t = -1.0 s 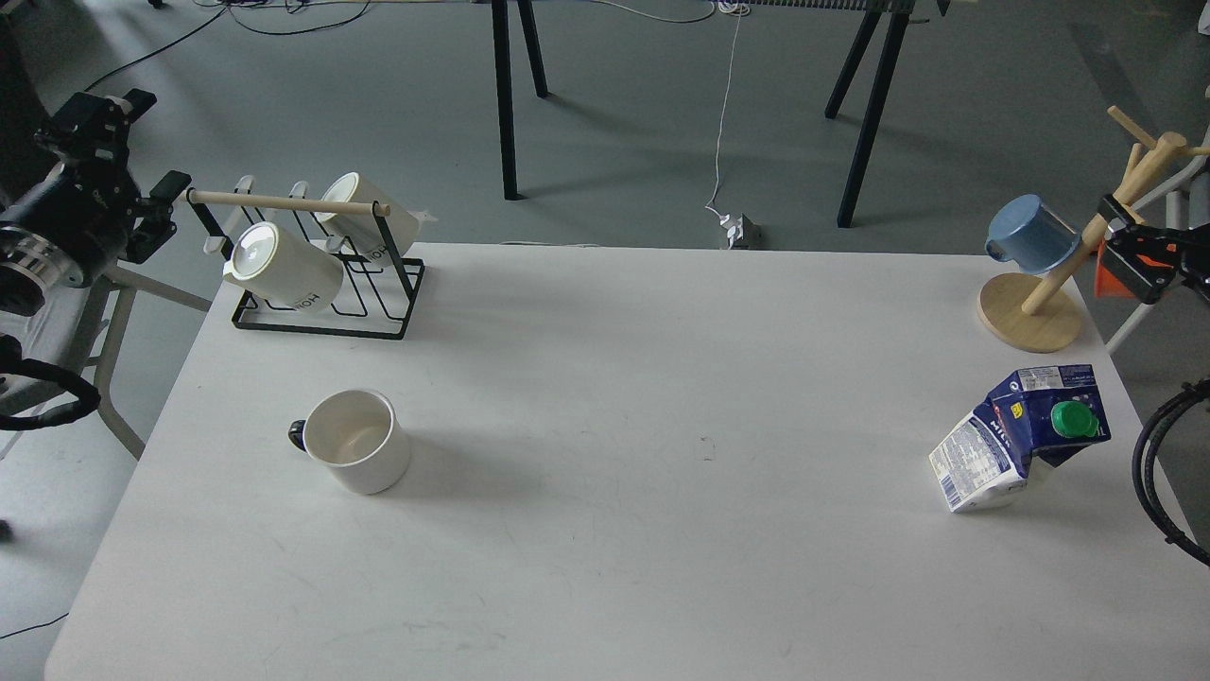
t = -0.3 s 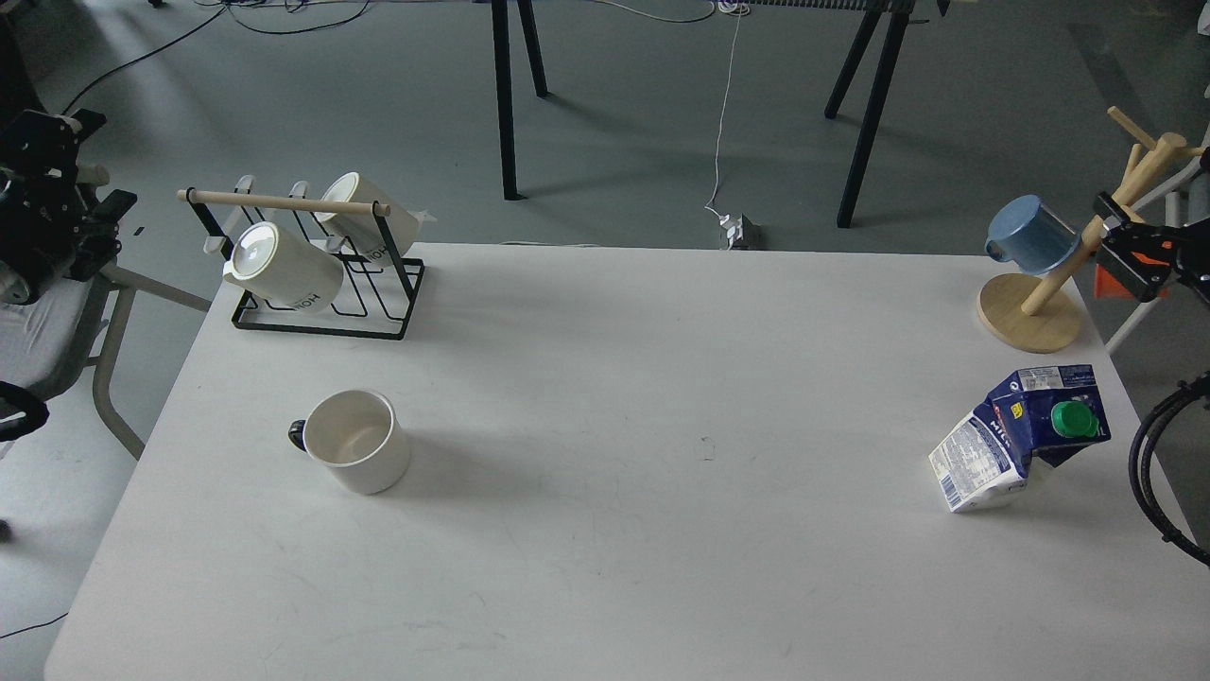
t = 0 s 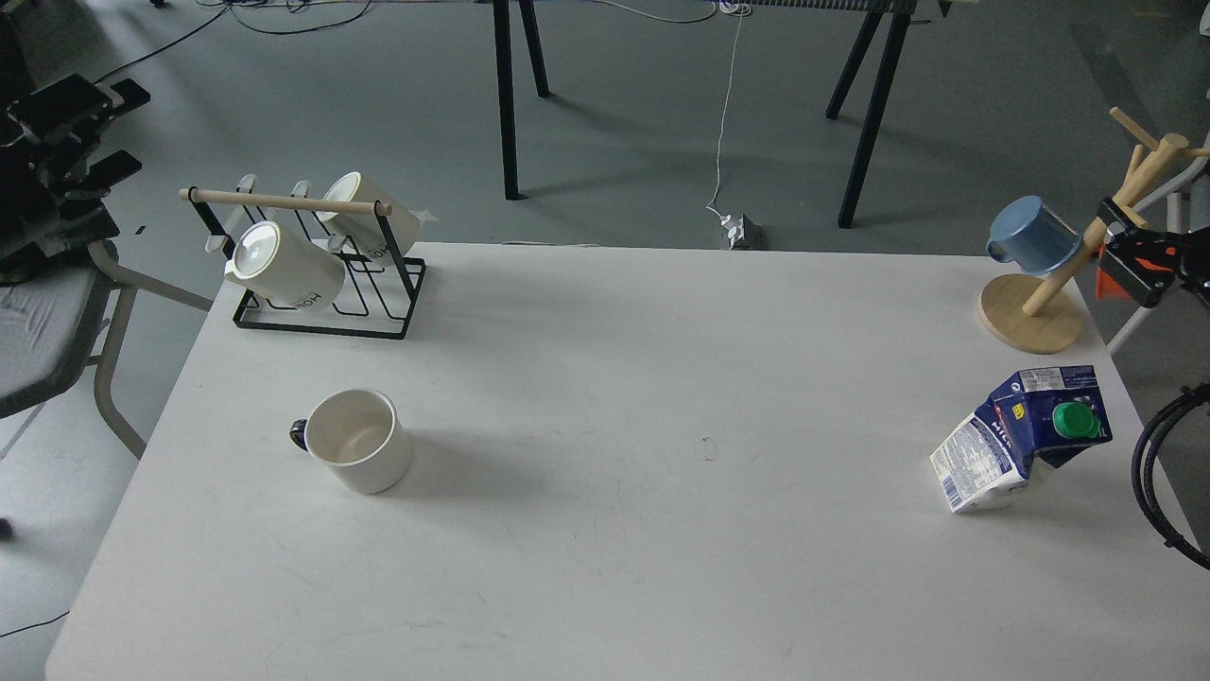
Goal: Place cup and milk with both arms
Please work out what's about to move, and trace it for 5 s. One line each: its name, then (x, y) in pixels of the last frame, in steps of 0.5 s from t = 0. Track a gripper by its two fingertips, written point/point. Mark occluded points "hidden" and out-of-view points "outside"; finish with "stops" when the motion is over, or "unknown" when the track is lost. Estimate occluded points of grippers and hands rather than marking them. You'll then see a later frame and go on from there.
white cup with black handle: (355, 441) (355, 441) (355, 441) (357, 443) (359, 446) (391, 396) (595, 388) (631, 476) stops
robot's left gripper: (149, 103)/(134, 165) (309, 298)/(246, 272) (353, 392)/(296, 365) (355, 425)/(302, 404) (344, 432)/(340, 430) (361, 377)/(361, 377) (578, 362)/(578, 362) (620, 450)/(614, 445) (627, 449)/(592, 422) (563, 215)/(541, 253) (457, 147)/(462, 206)
robot's right gripper: (1204, 164)/(1108, 202) (1208, 177)/(1114, 213) outside/(1120, 216) outside/(1118, 217) outside/(1120, 227) outside/(1121, 230) outside/(1142, 225) outside/(1149, 224) outside/(1148, 227) outside outside/(1202, 480)

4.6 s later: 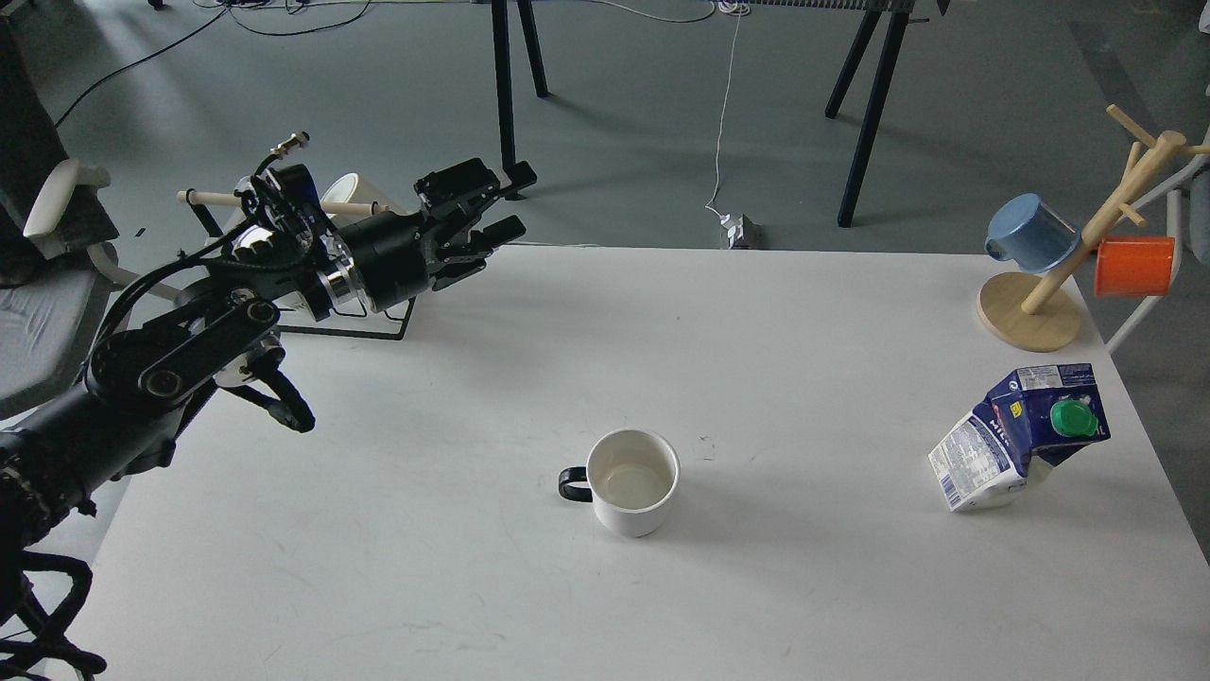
blue and white milk carton: (1015, 437) (1015, 437) (1015, 437) (1015, 437) (1012, 436) (982, 422) (905, 397) (827, 430) (766, 454) stops
robot's left gripper: (522, 174)/(513, 224) (456, 150)/(461, 209) (454, 164)/(458, 223) (452, 163)/(456, 222) (449, 177)/(453, 235) (447, 180)/(451, 238) (440, 185)/(443, 243) (436, 190)/(438, 247) (429, 187)/(432, 245) (428, 186)/(431, 244) (412, 179)/(416, 237)
robot's right gripper: outside outside/(1157, 511) (1109, 519)/(1036, 545) (1071, 488)/(1001, 519) (1047, 440)/(977, 474) (989, 415)/(961, 429) (890, 387)/(864, 404) (790, 430)/(768, 455) (785, 428)/(738, 490) (829, 483)/(783, 548) (1107, 446)/(1035, 496)

